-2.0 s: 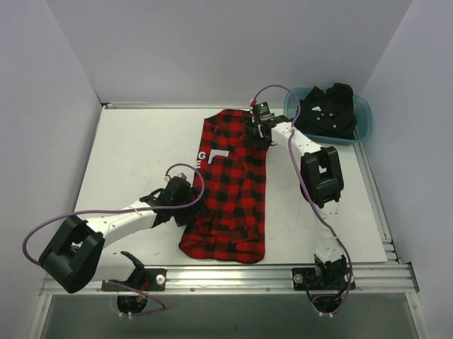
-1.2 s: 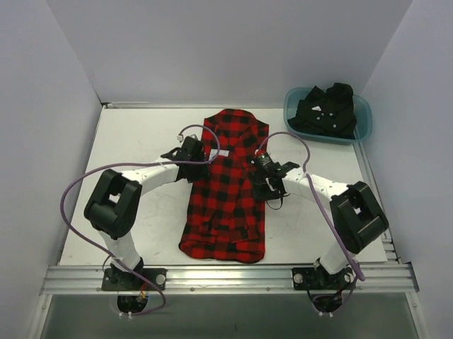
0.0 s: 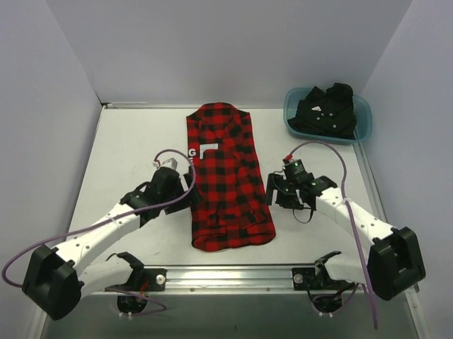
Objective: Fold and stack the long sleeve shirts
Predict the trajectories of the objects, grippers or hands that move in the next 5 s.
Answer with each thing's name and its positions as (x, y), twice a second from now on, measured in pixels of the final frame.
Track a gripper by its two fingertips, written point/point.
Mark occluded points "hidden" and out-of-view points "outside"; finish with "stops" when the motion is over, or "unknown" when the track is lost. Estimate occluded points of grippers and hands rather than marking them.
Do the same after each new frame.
red and black plaid shirt: (227, 177) (227, 177) (227, 177) (227, 177) (227, 177) (227, 177) (229, 179) (230, 179) (228, 167) (227, 155) (227, 155)
robot's left gripper: (183, 206)/(203, 199) (189, 240)/(207, 233) (194, 238)/(209, 230) (197, 236)/(209, 228) (199, 234)/(209, 227) (198, 230)/(207, 222) (205, 225)/(209, 223) (202, 231)/(203, 231) (197, 197)/(198, 196) (201, 169)/(203, 168) (197, 172)/(208, 158)
robot's right gripper: (265, 203)/(283, 206) (262, 223)/(277, 230) (257, 216)/(268, 223) (261, 217)/(265, 220) (263, 220)/(263, 220) (263, 220)/(263, 220) (264, 221)/(264, 221) (267, 226)/(268, 226) (261, 188)/(261, 188) (258, 162)/(258, 162) (253, 161)/(263, 168)

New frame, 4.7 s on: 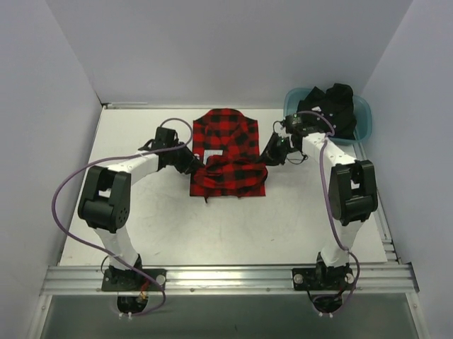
robot's left gripper: (202, 168)/(205, 165) (190, 162)/(204, 148) (196, 193)/(215, 186) (204, 197)/(223, 193) (211, 191)/(225, 189) (215, 186)/(225, 184) (217, 178)/(227, 176) (214, 165)/(223, 163) (215, 135)/(226, 131) (187, 152)/(207, 147) (188, 189)/(200, 186)
robot's right gripper: (256, 163)/(257, 163) (258, 153)/(270, 162) (256, 184)/(268, 188) (249, 180)/(258, 185) (247, 183)/(255, 189) (244, 179)/(252, 184) (232, 149)/(240, 155) (244, 131)/(256, 138) (252, 162)/(265, 166) (251, 170)/(261, 172) (254, 186)/(259, 187)

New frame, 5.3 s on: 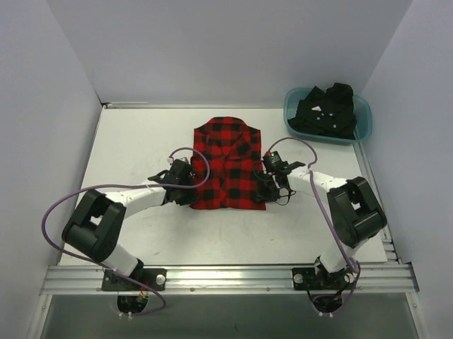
red and black plaid shirt: (228, 166) (230, 183) (231, 187) stops
robot's left gripper: (193, 203)/(197, 202) (180, 217)/(198, 213) (205, 210)/(221, 209) (209, 214)/(225, 215) (208, 215)/(224, 216) (204, 219)/(220, 220) (201, 221)/(219, 222) (198, 220)/(215, 221) (198, 228)/(214, 227) (197, 227)/(216, 225) (204, 191)/(211, 189)
robot's right gripper: (256, 201)/(259, 202) (257, 200)/(266, 200) (250, 168)/(256, 166) (245, 182)/(249, 181) (241, 183)/(248, 179) (250, 188)/(257, 184) (241, 171)/(249, 169) (218, 185)/(225, 185) (224, 182)/(226, 182) (237, 165)/(247, 164) (249, 178)/(258, 181)

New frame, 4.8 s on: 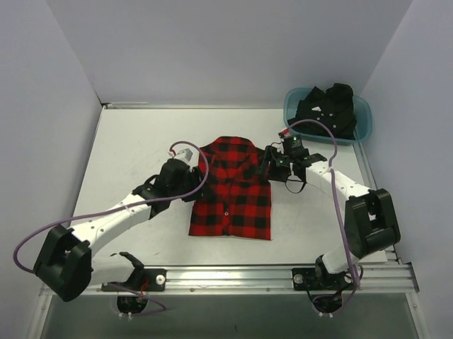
red and black plaid shirt: (231, 189) (231, 189) (231, 188) (233, 187) (232, 185) (229, 180) (229, 180) (228, 175) (227, 166) stops
robot's left gripper: (204, 194)/(214, 191) (201, 190)/(210, 187) (206, 197)/(220, 195) (202, 215)/(216, 212) (203, 210)/(218, 207) (199, 211)/(214, 206) (213, 216)/(217, 216) (209, 219)/(211, 219) (212, 201)/(213, 201) (223, 206)/(225, 206) (216, 200)/(218, 200)
robot's right gripper: (255, 173)/(265, 177) (249, 180)/(255, 184) (240, 180)/(247, 183) (237, 198)/(243, 201) (256, 187)/(262, 191) (248, 159)/(254, 162) (236, 197)/(239, 198) (235, 208)/(235, 208) (238, 185)/(238, 185) (240, 202)/(240, 202) (254, 193)/(254, 193)

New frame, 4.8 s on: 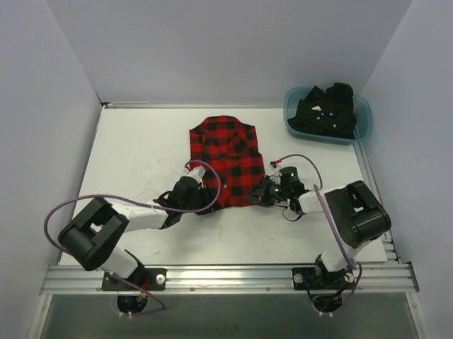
red and black plaid shirt: (227, 163) (227, 164) (227, 164) (225, 165) (213, 175) (201, 187) (201, 186) (201, 184) (200, 184) (199, 182) (198, 180)
robot's left gripper: (220, 207)/(222, 207) (209, 211)/(210, 211) (195, 169)/(210, 166) (195, 168)/(206, 166) (182, 198)/(190, 193) (174, 201)/(191, 193) (177, 207)/(186, 204) (177, 205)/(184, 201) (176, 205)/(184, 201) (179, 206)/(185, 201) (190, 202)/(213, 203)
robot's right gripper: (245, 200)/(245, 200) (261, 199)/(261, 199) (251, 186)/(259, 187) (240, 204)/(248, 204) (269, 194)/(276, 195) (243, 193)/(252, 193) (229, 226)/(236, 224) (256, 206)/(263, 205) (224, 216)/(231, 213) (242, 206)/(249, 205) (264, 191)/(283, 193)

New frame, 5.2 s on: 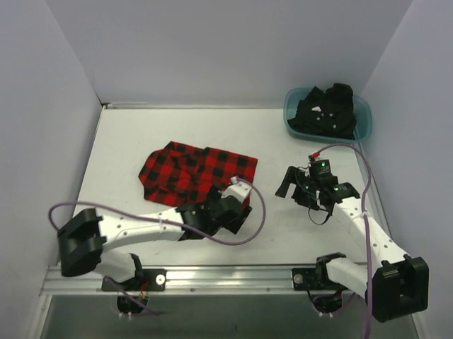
red and black plaid shirt: (199, 180) (199, 180) (199, 180) (200, 182) (204, 186) (210, 191) (245, 192) (250, 193) (246, 194) (239, 194) (237, 199)
robot's left gripper: (218, 202)/(239, 217) (233, 207)/(245, 224) (239, 216)/(239, 216) (240, 210)/(240, 210) (243, 214)/(243, 215) (232, 204)/(250, 212) (180, 193)/(196, 190) (197, 198)/(207, 195) (210, 203)/(211, 202) (208, 210)/(209, 209) (206, 212)/(207, 211)
robot's right gripper: (277, 194)/(298, 202) (280, 200)/(299, 210) (274, 199)/(290, 211) (251, 185)/(260, 202) (237, 181)/(243, 193) (250, 193)/(251, 193) (280, 178)/(281, 178) (280, 173)/(281, 173) (268, 167)/(269, 166) (240, 178)/(241, 177) (223, 201)/(230, 196)

